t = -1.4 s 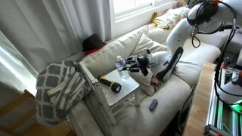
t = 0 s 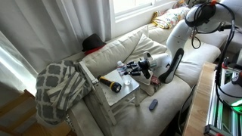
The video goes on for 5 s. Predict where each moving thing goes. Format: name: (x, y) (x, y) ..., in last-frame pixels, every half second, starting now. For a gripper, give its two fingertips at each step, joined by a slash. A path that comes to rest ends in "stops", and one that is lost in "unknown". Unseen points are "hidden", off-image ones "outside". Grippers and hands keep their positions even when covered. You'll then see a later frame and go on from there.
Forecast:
gripper: (123, 70)/(125, 75) (123, 70)/(124, 74) (122, 69)/(124, 74) (123, 71)/(125, 75) (122, 68)/(124, 73) (124, 71)/(126, 76) (125, 70)/(128, 77) (125, 71)/(128, 78) (129, 72)/(133, 80) (135, 70)/(140, 77) (138, 62)/(142, 68)

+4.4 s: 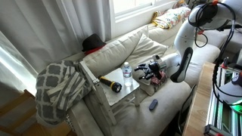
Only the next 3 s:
gripper: (135, 71)/(139, 79) (137, 63)/(142, 70) (142, 59)/(146, 64) (145, 60)/(149, 65) (149, 62)/(154, 68) (151, 53)/(159, 59) (152, 49)/(160, 56)

